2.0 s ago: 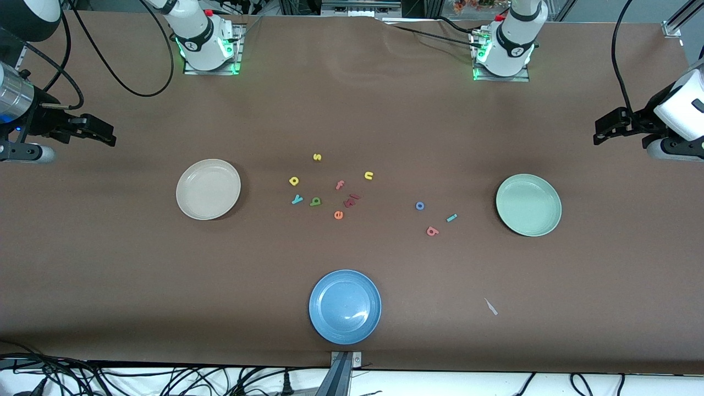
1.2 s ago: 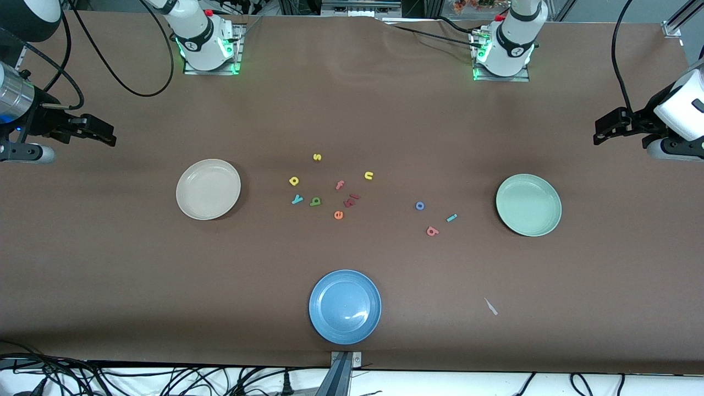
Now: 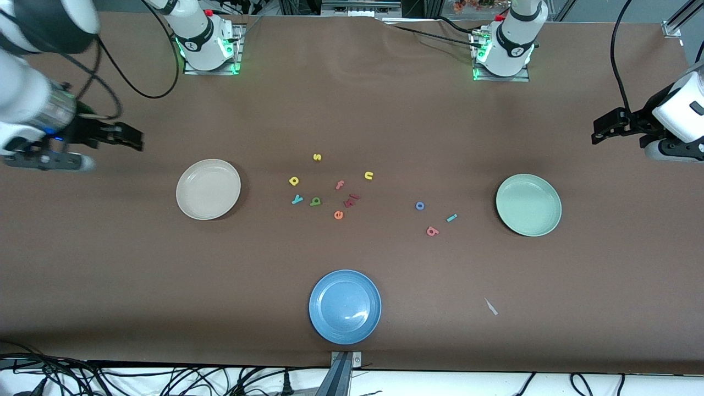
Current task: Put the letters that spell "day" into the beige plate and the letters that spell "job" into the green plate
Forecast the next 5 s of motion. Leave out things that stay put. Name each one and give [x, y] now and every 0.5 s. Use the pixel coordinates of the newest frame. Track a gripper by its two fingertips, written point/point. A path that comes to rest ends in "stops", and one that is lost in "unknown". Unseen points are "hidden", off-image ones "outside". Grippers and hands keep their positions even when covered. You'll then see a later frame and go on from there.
robot's left gripper: [594, 139]/[638, 143] [592, 137]/[635, 143] [592, 149]/[635, 155] [577, 143]/[619, 151] [524, 160]/[557, 169] [459, 193]/[490, 201] [441, 203]/[470, 211] [440, 205]/[466, 214] [442, 209]/[462, 217] [445, 213]/[456, 218] [453, 213]/[456, 215]
robot's right gripper: [100, 145]/[141, 147] [187, 163]/[224, 171] [250, 178]/[281, 188] [268, 172]/[298, 179] [278, 171]/[306, 178] [276, 179]/[303, 185] [279, 178]/[305, 186] [280, 178]/[305, 186] [285, 180]/[301, 185] [289, 180]/[301, 183] [291, 181]/[299, 183]

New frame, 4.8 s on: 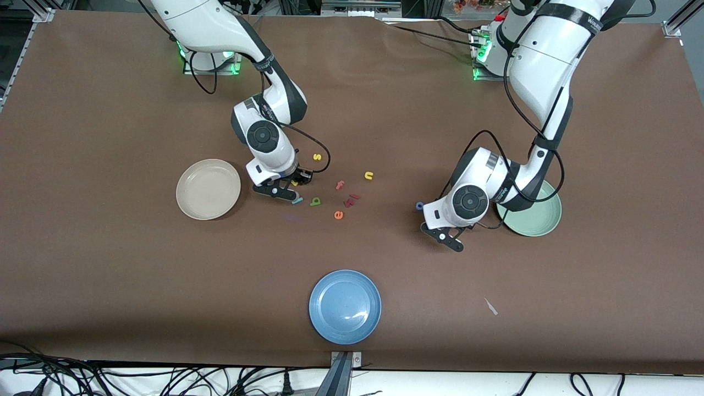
yellow letter d: [294, 180] hidden hidden hidden hidden [209, 194] hidden [209, 194] stops
robot's left gripper: [449, 216]/[452, 217] [477, 203]/[480, 205] [542, 200]/[545, 202] [527, 203]/[529, 205] [517, 201]/[531, 212] [484, 200]/[513, 214] [449, 223]/[480, 230] [449, 240]/[480, 244] [429, 236]/[458, 232] [424, 238]/[443, 230] [421, 236]/[438, 227]
robot's right gripper: [290, 180]/[300, 183] [291, 182]/[299, 184] [247, 187]/[256, 189] [203, 196]/[213, 197] [197, 190]/[206, 190] [191, 188]/[216, 188] [217, 193]/[245, 197] [262, 192]/[286, 206] [280, 192]/[299, 211] stops

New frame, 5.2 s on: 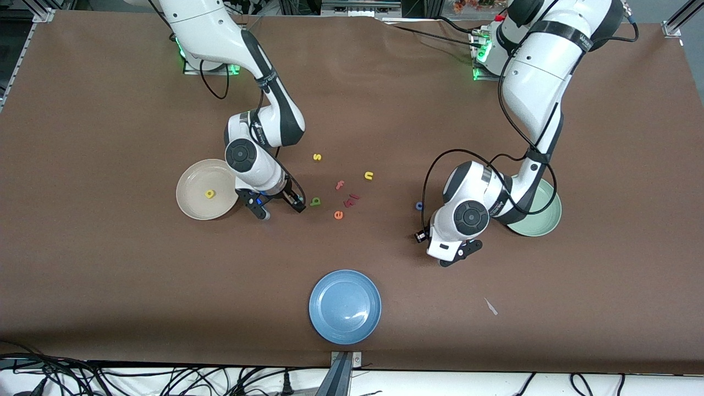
teal letter y: hidden hidden hidden hidden hidden hidden [233, 195] [219, 197] [219, 197] hidden [219, 197]
robot's left gripper: [422, 234]/[439, 225] [426, 232]/[436, 227] [429, 232]/[437, 228] [467, 218]/[477, 216] [523, 201]/[532, 201] [513, 198]/[523, 199] [503, 199]/[533, 200] [444, 211]/[473, 202] [420, 218]/[443, 207] [418, 213]/[434, 203] [415, 211]/[430, 201]
robot's right gripper: [283, 188]/[300, 206] [287, 189]/[303, 205] [291, 192]/[302, 203] [295, 196]/[300, 201] [290, 198]/[295, 203] [253, 199]/[260, 202] [229, 191]/[237, 191] [210, 192]/[221, 191] [216, 184]/[242, 193] [270, 184]/[288, 205] [296, 186]/[310, 209]

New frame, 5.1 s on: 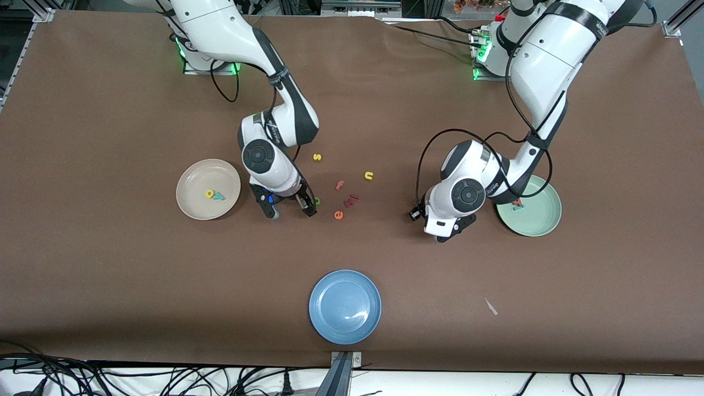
robot's left gripper: [415, 211]/[430, 201] [415, 210]/[427, 202] [417, 208]/[423, 204] [421, 208]/[428, 204] [461, 211]/[469, 208] [510, 211]/[518, 211] [512, 203]/[521, 203] [510, 200]/[539, 203] [527, 181]/[562, 188] [544, 117]/[590, 128] [576, 143]/[621, 148]
robot's right gripper: [298, 186]/[312, 209] [308, 189]/[321, 212] [307, 188]/[322, 209] [308, 191]/[321, 208] [312, 196]/[319, 206] [313, 198]/[318, 205] [297, 203]/[304, 209] [247, 199]/[256, 202] [212, 198]/[221, 199] [204, 191]/[229, 194] [204, 190]/[234, 193]

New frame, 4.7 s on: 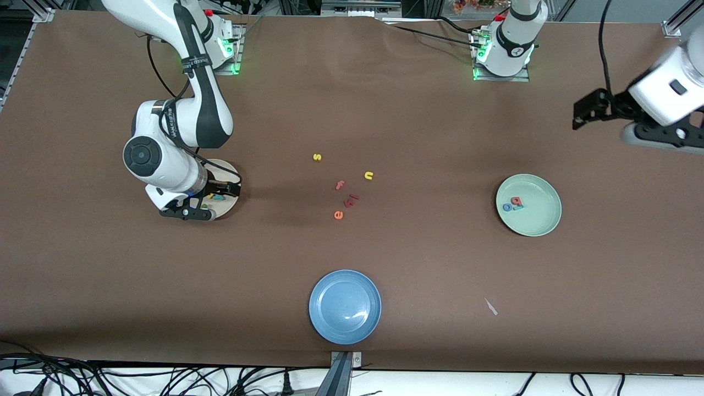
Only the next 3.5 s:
robot's left gripper: [575, 126]/[622, 132] [568, 127]/[612, 134] [568, 125]/[612, 131] [580, 127]/[624, 132] [590, 132]/[633, 134] stops
robot's right gripper: [203, 191]/[233, 194] [206, 191]/[237, 194] [190, 188]/[223, 187] [136, 164]/[174, 160] [74, 123]/[117, 120] [64, 124]/[107, 125] [60, 127]/[102, 128] [71, 133]/[113, 133]

